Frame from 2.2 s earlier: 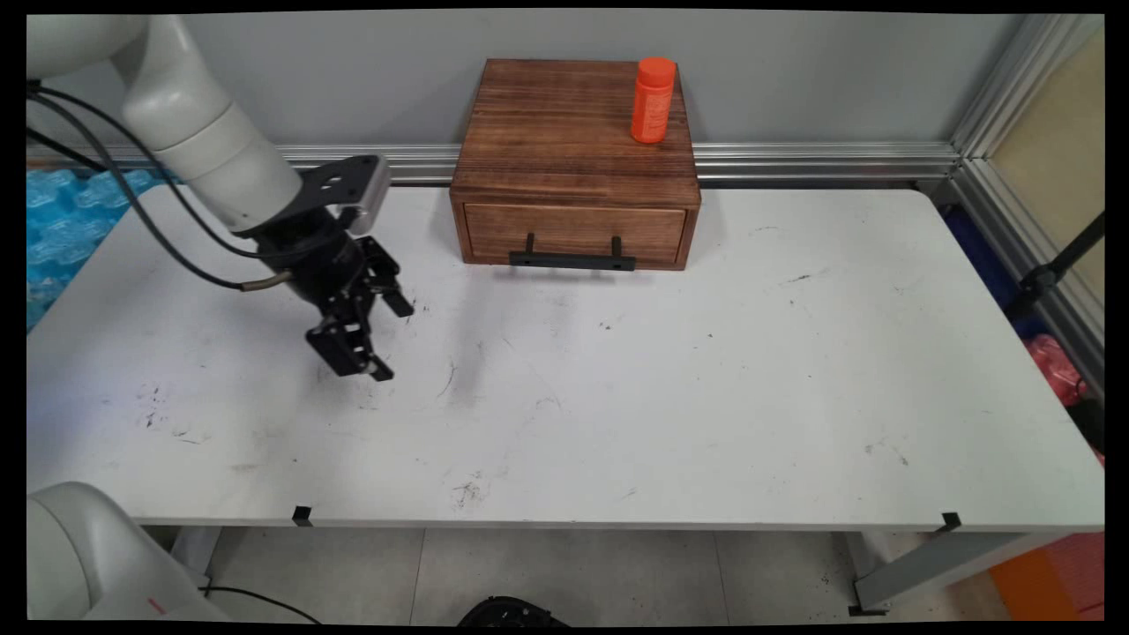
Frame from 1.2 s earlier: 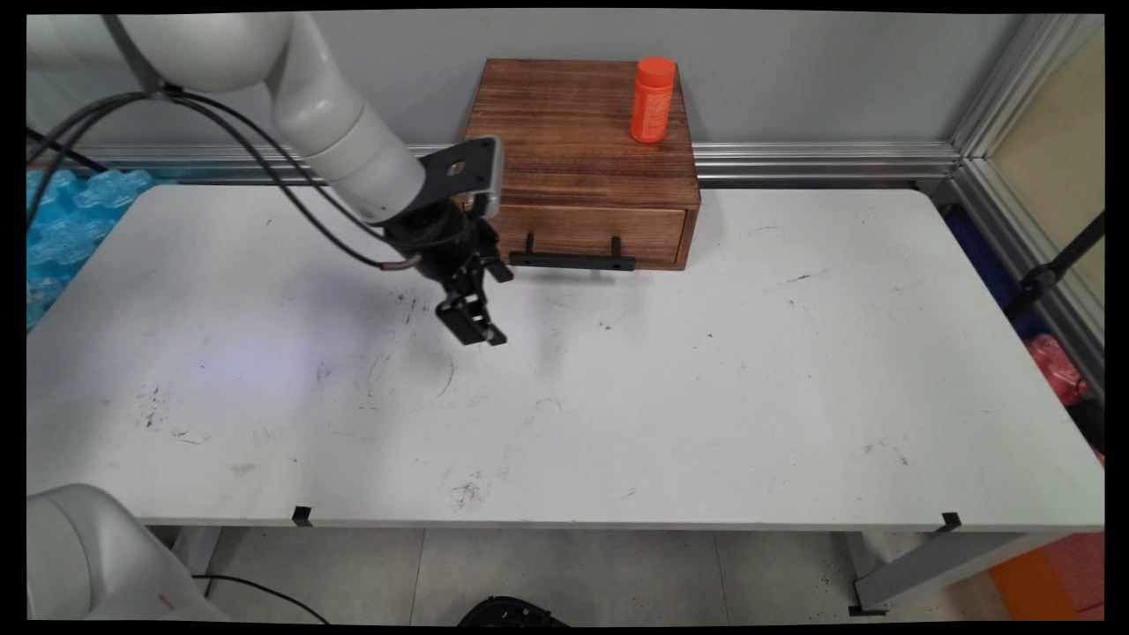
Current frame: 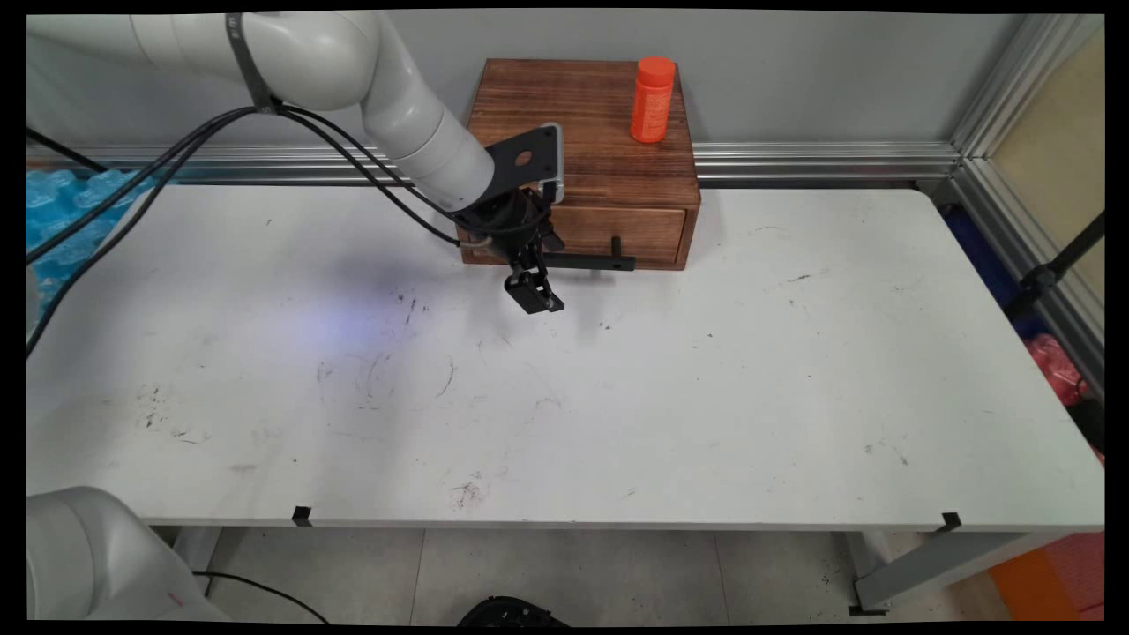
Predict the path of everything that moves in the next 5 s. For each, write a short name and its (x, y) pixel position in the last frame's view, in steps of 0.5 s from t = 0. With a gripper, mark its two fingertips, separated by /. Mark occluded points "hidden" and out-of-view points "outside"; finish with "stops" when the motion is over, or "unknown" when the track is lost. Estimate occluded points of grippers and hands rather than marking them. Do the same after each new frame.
wooden drawer with black handle: (575, 180) (575, 180) (575, 180) (575, 180) (575, 180) (575, 181) (575, 187) (575, 193) (575, 205) (575, 219) (575, 226)
black robot gripper: (559, 307)/(559, 247) (572, 298)/(571, 239) (578, 299)/(577, 241) (577, 303)/(577, 244) (575, 306)/(577, 248) (571, 318)/(573, 258) (570, 327)/(571, 267) (570, 338)/(571, 276) (567, 357)/(568, 294) (563, 378)/(565, 313) (570, 386)/(570, 321)

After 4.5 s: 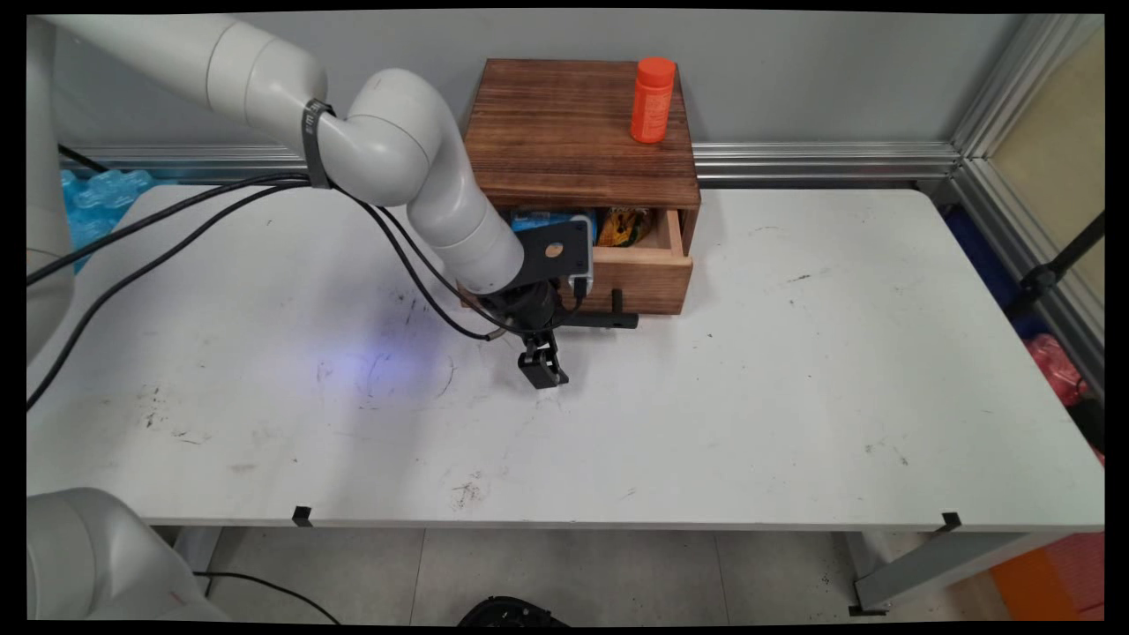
wooden drawer with black handle: (575, 220) (575, 226) (575, 226) (575, 226) (575, 226) (576, 231) (576, 236) (577, 241) (577, 250) (577, 261) (576, 272)
blue snack box: (552, 228) (552, 233) (552, 233) (552, 233) (552, 233) (552, 239) (552, 244) (552, 251) (551, 262) (550, 273) (549, 285)
orange snack packet: (623, 224) (624, 229) (624, 229) (624, 229) (624, 229) (624, 234) (624, 239) (625, 246) (626, 255) (626, 266) (626, 278)
black robot gripper: (563, 379)/(564, 314) (570, 386)/(570, 321) (575, 385)/(571, 319) (578, 381)/(575, 316) (573, 383)/(568, 317) (568, 392)/(562, 326) (562, 400)/(557, 334) (556, 410)/(551, 343) (549, 424)/(544, 355) (543, 440)/(538, 369) (538, 458)/(532, 384)

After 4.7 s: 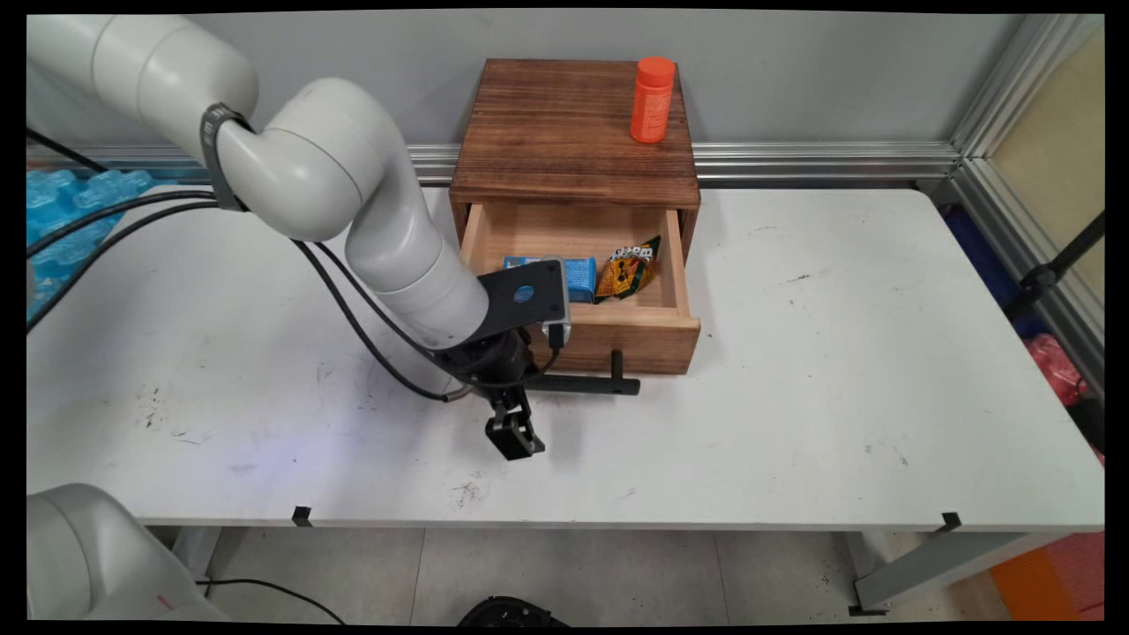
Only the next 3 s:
wooden drawer with black handle: (577, 266) (576, 278) (575, 288) (573, 296) (573, 301) stops
blue snack box: (550, 279) (548, 291) (547, 302) (545, 310) (545, 315) stops
orange snack packet: (626, 272) (626, 283) (626, 293) (626, 301) (626, 306) stops
black robot gripper: (540, 448)/(534, 376) (536, 466)/(530, 392) (532, 483)/(526, 407) (529, 497)/(524, 419) (529, 507)/(524, 428) (531, 514)/(526, 434) (533, 519)/(527, 439)

